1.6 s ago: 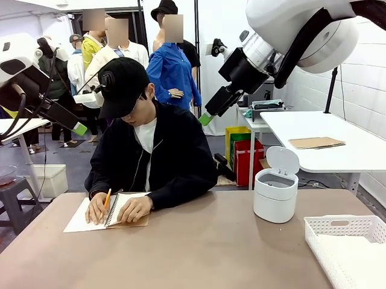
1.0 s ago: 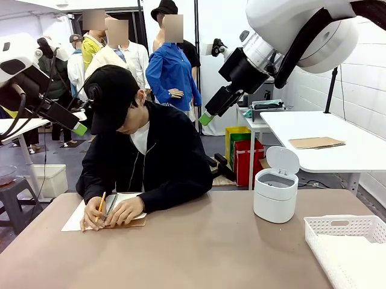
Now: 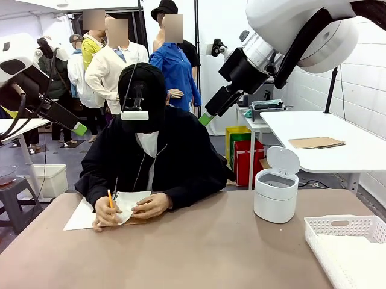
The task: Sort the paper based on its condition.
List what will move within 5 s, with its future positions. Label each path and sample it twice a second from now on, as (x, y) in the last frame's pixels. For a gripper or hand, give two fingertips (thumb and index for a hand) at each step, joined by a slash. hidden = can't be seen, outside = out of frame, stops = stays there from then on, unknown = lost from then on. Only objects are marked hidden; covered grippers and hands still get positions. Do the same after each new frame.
blank white notebook sheet: (130, 206) (130, 206) (129, 207) (131, 210) (134, 211) (135, 207) (135, 199) (143, 199) (153, 197) (144, 191) (138, 190)
orange pencil: (112, 205) (114, 203) (117, 200) (107, 203) (100, 212) (103, 213) (103, 214) (104, 213) (104, 213) (121, 183) (119, 183)
hand on the left: (120, 211)/(116, 222) (126, 205)/(125, 215) (131, 199)/(133, 208) (115, 205)/(114, 214) (106, 216)/(103, 225) (109, 219)/(103, 229) (109, 219)/(104, 229) (109, 219)/(104, 229) (109, 219)/(104, 229) (131, 190)/(123, 196) (127, 189)/(121, 195)
hand on the right: (138, 203)/(132, 209) (137, 203)/(132, 210) (136, 204)/(132, 211) (140, 209)/(135, 216) (143, 212)/(139, 220) (145, 211)/(149, 212) (148, 203)/(151, 206) (154, 198)/(150, 205) (163, 198)/(159, 205) (157, 190)/(155, 196) (156, 185)/(152, 191)

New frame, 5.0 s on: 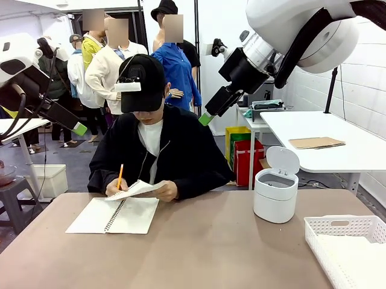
blank white notebook sheet: (138, 190) (172, 185) (193, 183) (193, 183) (193, 184) stops
orange pencil: (119, 183) (104, 191) (96, 195) stops
hand on the left: (127, 189)/(121, 195) (108, 197)/(101, 203) (96, 202)/(89, 208) stops
hand on the right: (156, 185)/(152, 191) (178, 182)/(173, 191) (191, 180)/(186, 192) stops
robot's right gripper: (217, 116)/(202, 123) (217, 116)/(202, 123) (217, 116)/(202, 123) (217, 117)/(202, 124) (231, 155)/(214, 154) (241, 186)/(217, 179) (233, 196)/(207, 179) (228, 195)/(203, 176) (226, 197)/(202, 177) (211, 200)/(192, 176) (211, 199)/(193, 176)

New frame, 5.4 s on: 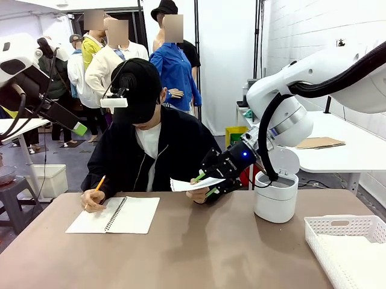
blank white notebook sheet: (196, 184) (195, 185) (195, 185) (230, 178) (264, 171) (300, 165) (321, 169) (319, 170) (344, 187) (360, 209) (355, 222)
orange pencil: (94, 193) (95, 194) (95, 194) (107, 195) (120, 196) (127, 197) (128, 196) (127, 196) (127, 195) stops
hand on the left: (96, 200)/(91, 206) (96, 201)/(92, 207) (96, 201)/(92, 207) (111, 202)/(107, 208) (126, 203)/(123, 209) (134, 204)/(132, 210) (136, 204)/(134, 210) (135, 203)/(133, 209) (134, 201)/(132, 207) stops
hand on the right: (192, 181)/(187, 193) (192, 181)/(189, 193) (194, 180)/(190, 194) (176, 192)/(173, 203) (158, 205)/(155, 213) (147, 212)/(145, 219) stops
robot's right gripper: (206, 197)/(194, 182) (200, 191)/(199, 189) (201, 187)/(201, 187) (218, 176)/(217, 176) (267, 169)/(266, 169) (302, 164)/(302, 164) (322, 168)/(322, 168) (319, 168)/(319, 168) (351, 181)/(350, 181) (376, 214)/(375, 214) (366, 226)/(365, 226)

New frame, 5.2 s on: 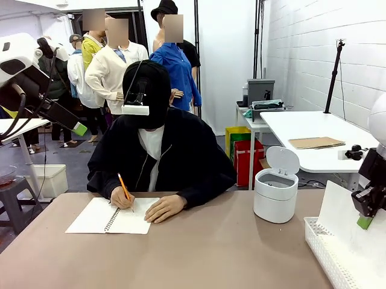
blank white notebook sheet: (352, 224) (357, 227) (356, 231) (354, 235) (352, 240) (354, 248) (359, 257) stops
orange pencil: (126, 193) (124, 197) (122, 197) (123, 197) (123, 197) (125, 199) (127, 202) (125, 200) (125, 199) (103, 208) (104, 209)
hand on the left: (133, 199)/(131, 206) (131, 204)/(128, 210) (129, 205)/(127, 211) (130, 205)/(127, 211) (130, 205)/(128, 211) (132, 206)/(130, 212) (135, 209)/(132, 215) (133, 208)/(130, 214) (133, 206)/(130, 212) (104, 216)/(100, 221) (105, 217)/(100, 223)
hand on the right: (147, 212)/(145, 219) (147, 212)/(145, 219) (147, 212)/(145, 219) (147, 212)/(145, 219) (147, 212)/(145, 219) (147, 212)/(145, 219) (147, 212)/(145, 219) (147, 212)/(145, 219) (147, 212)/(145, 219) (121, 217)/(120, 234) (119, 217)/(115, 228)
robot's right gripper: (365, 227)/(364, 228) (368, 231)/(368, 231) (367, 235)/(367, 235) (363, 237)/(362, 237) (357, 244)/(357, 244) (373, 245)/(359, 245) outside/(374, 234) outside/(384, 221) outside/(384, 221) (380, 211)/(355, 216) (319, 181)/(305, 187)

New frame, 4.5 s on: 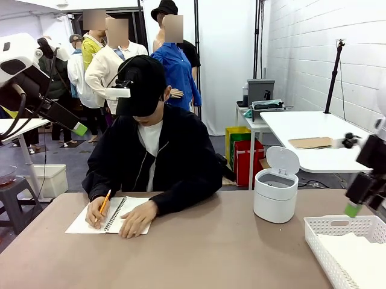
white sheet with ragged edge: (133, 215) (133, 212) (133, 211) (135, 204) (136, 208) (135, 202) (151, 200) (152, 198) (152, 195) (145, 187) (151, 183)
orange pencil: (103, 208) (104, 209) (105, 214) (105, 214) (105, 214) (105, 214) (105, 214) (105, 214) (109, 204) (120, 186) (112, 186)
hand on the left: (104, 216)/(100, 221) (105, 217)/(100, 223) (109, 220)/(102, 226) (109, 220)/(102, 226) (109, 220)/(103, 226) (109, 220)/(103, 226) (109, 220)/(103, 226) (109, 220)/(103, 226) (113, 208)/(107, 216) (132, 184)/(125, 196) (123, 190)/(117, 197)
hand on the right: (121, 217)/(120, 234) (119, 217)/(115, 228) (125, 216)/(119, 225) (133, 213)/(127, 220) (138, 210)/(138, 223) (150, 196)/(148, 204) (162, 200)/(165, 204) (164, 198)/(164, 203) (164, 196)/(163, 202) (156, 190)/(157, 195) (161, 184)/(159, 190)
robot's right gripper: (380, 211)/(355, 216) (319, 181)/(305, 187) (264, 132)/(247, 135) (240, 122)/(220, 127) (234, 123)/(216, 133) (235, 118)/(216, 128) (236, 115)/(217, 124) (236, 116)/(216, 124) (236, 114)/(216, 123) (233, 111)/(213, 119) (233, 111)/(213, 119)

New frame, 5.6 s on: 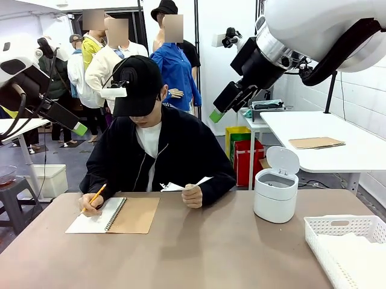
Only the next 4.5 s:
robot's right gripper: (233, 111)/(213, 119) (233, 111)/(213, 119) (233, 112)/(213, 121) (242, 153)/(217, 154) (247, 169)/(218, 160) (248, 170)/(218, 160) (233, 192)/(205, 176) (208, 190)/(189, 167) (205, 198)/(188, 173) (203, 197)/(188, 170)

